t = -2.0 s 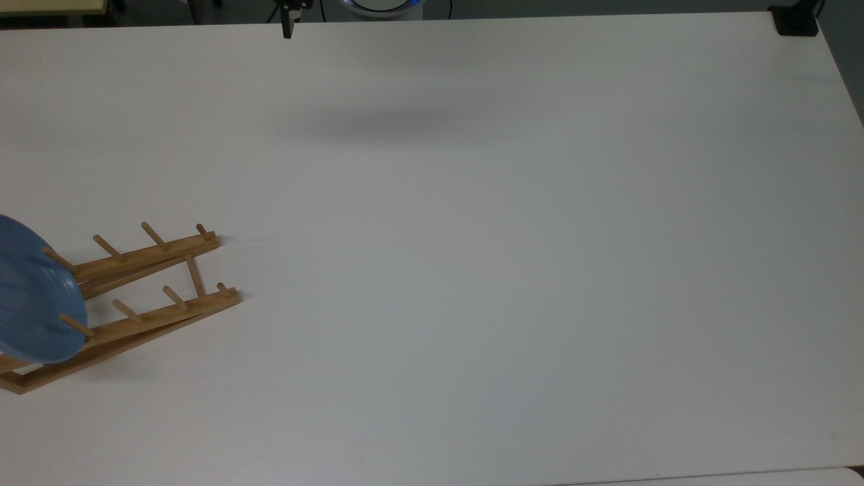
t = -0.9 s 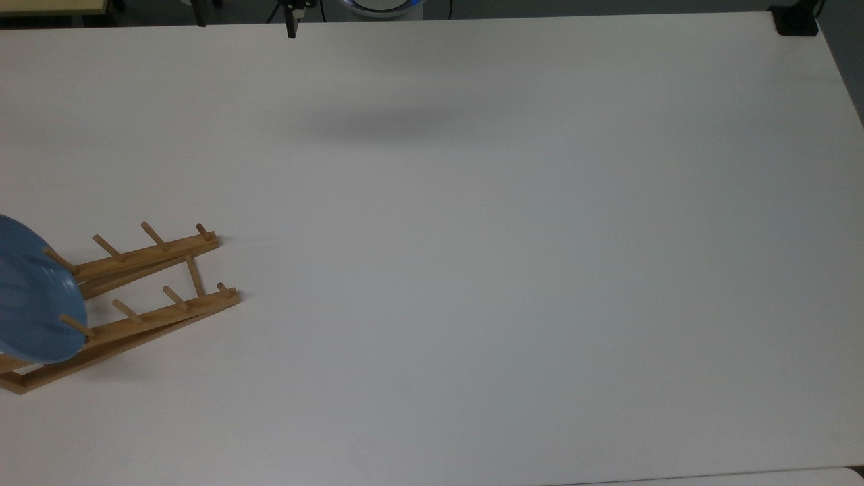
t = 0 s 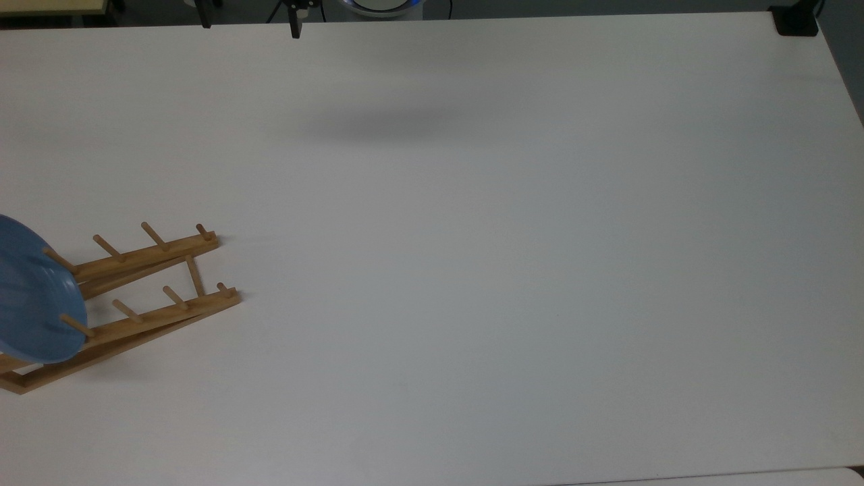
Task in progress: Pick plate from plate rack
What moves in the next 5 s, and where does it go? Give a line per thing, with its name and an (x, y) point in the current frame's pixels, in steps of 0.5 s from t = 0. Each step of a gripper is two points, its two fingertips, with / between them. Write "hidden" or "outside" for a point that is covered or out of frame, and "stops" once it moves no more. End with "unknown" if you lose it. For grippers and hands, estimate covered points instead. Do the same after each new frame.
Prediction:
gripper: (213, 24)/(292, 34) (213, 24)/(292, 34) (213, 24)/(292, 34) (211, 23)/(291, 34) (207, 23)/(286, 33) (194, 20)/(273, 32) (144, 23)/(225, 36) (61, 80)/(143, 104) outside/(61, 170) outside/(26, 216) outside

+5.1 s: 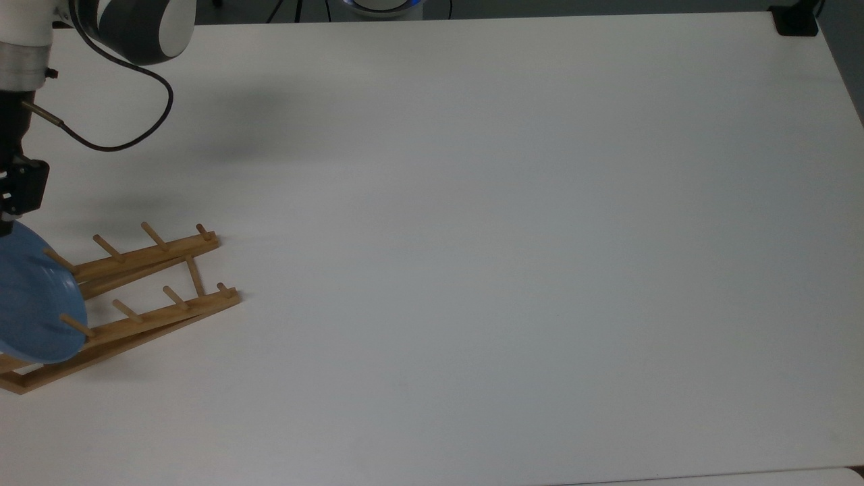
blue plate: (16, 288) (16, 288) (13, 289) (8, 289) (0, 284) (50, 247) (199, 188) (313, 153) (355, 149) (348, 162) (346, 168)
gripper: outside outside outside outside outside outside (146, 133)/(150, 135) (277, 125)/(281, 126) (293, 139)/(297, 139) (286, 158)/(290, 157) (274, 162)/(300, 161)

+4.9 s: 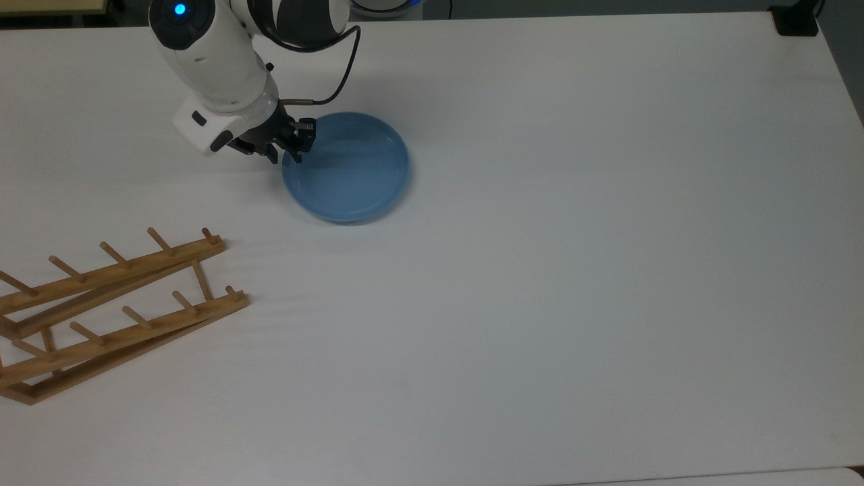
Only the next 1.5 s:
gripper: (277, 162)/(298, 161) (249, 157)/(305, 156) (234, 72)/(296, 87) outside

